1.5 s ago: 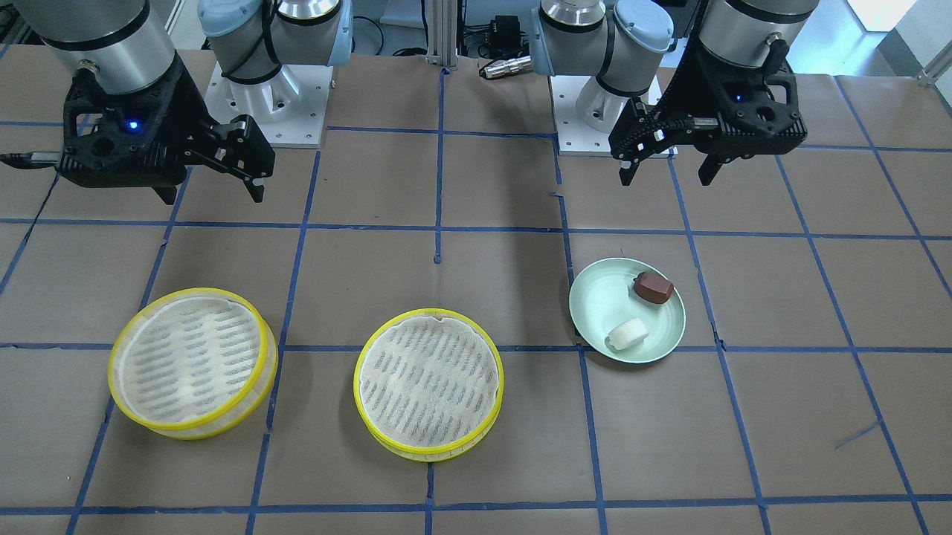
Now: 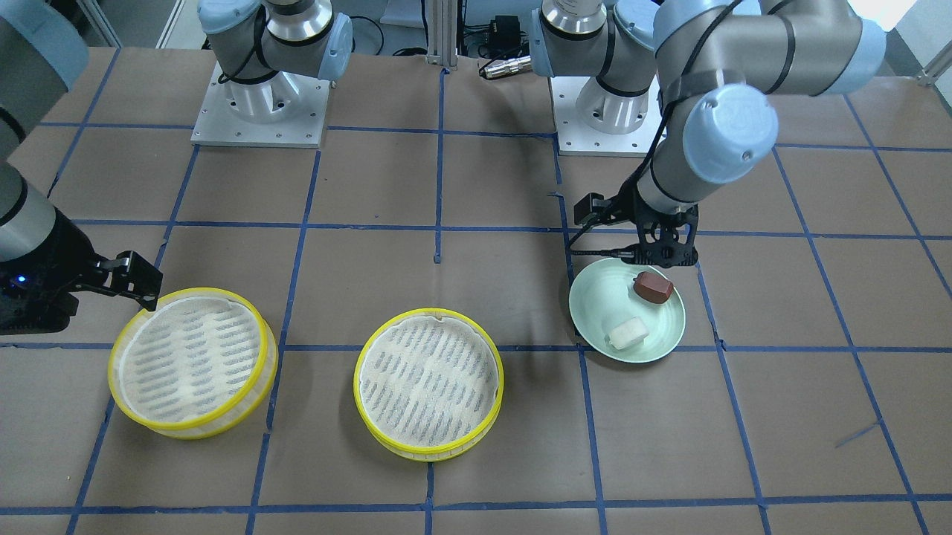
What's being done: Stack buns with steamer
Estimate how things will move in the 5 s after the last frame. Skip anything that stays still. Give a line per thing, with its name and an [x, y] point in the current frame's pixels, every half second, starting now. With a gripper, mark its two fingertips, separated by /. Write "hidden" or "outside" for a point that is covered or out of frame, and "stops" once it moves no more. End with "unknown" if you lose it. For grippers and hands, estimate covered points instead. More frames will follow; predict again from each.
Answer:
yellow-rimmed steamer tray: [193, 363] [193, 363] [193, 363] [193, 363] [192, 363] [181, 364] [166, 365] [243, 366] [342, 366] [417, 366] [423, 367]
white bun: [628, 334] hidden hidden hidden [543, 349] [479, 370] [397, 397] hidden hidden hidden hidden
robot's left gripper: [643, 228]/[587, 226] [655, 296]/[601, 297] [638, 323]/[593, 323] [623, 325]/[614, 325] [568, 330]/[565, 331] [460, 354]/[457, 357] [468, 351]/[441, 371] [610, 324]/[556, 336] [688, 279]/[635, 286] [678, 287]/[630, 295] [681, 285]/[648, 290]
robot's right gripper: [154, 303]/[79, 307] [136, 326]/[71, 328] [151, 347]/[91, 348] [149, 362]/[91, 364] [125, 368]/[111, 369] [96, 369]/[91, 370] [87, 363]/[81, 363] [189, 353]/[183, 353] [316, 340]/[311, 339] [341, 348]/[336, 347] [348, 348]/[343, 347]

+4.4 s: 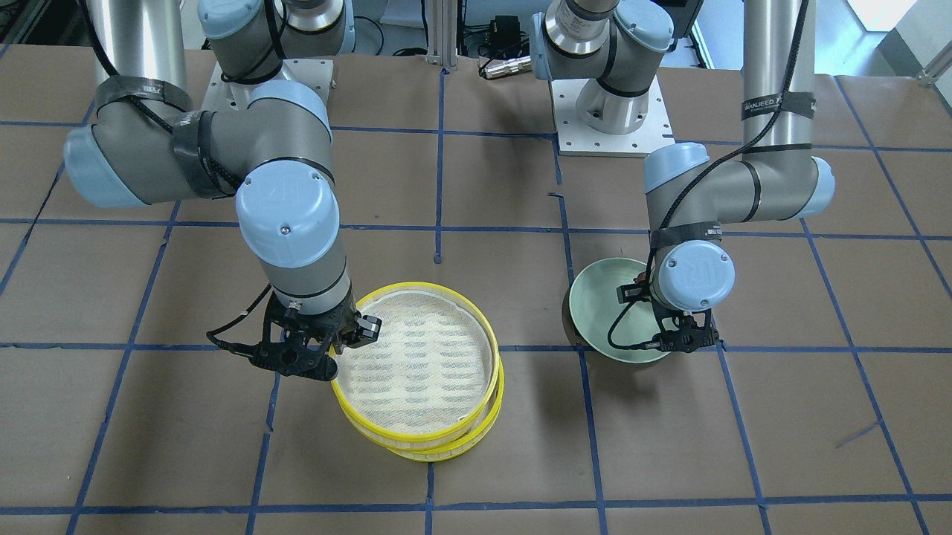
brown bun: hidden hidden hidden hidden [543, 337] [471, 381] [425, 409] stops
robot's left gripper: [685, 285]/[635, 293] [678, 287]/[637, 293] [671, 284]/[665, 285] [620, 300]/[617, 301] [539, 326]/[537, 328] [458, 331]/[452, 341] [487, 328]/[452, 359] [595, 278]/[535, 292] [669, 188]/[602, 197] [684, 171]/[615, 178] [685, 169]/[615, 175]
robot's right gripper: [338, 346]/[333, 345] [347, 348]/[341, 347] [349, 349]/[344, 348] [349, 351]/[344, 350] [361, 350]/[346, 347] [364, 363]/[329, 355] [297, 345]/[255, 337] [247, 231]/[191, 224] [237, 198]/[167, 193] [241, 191]/[158, 186] [242, 189]/[159, 184]

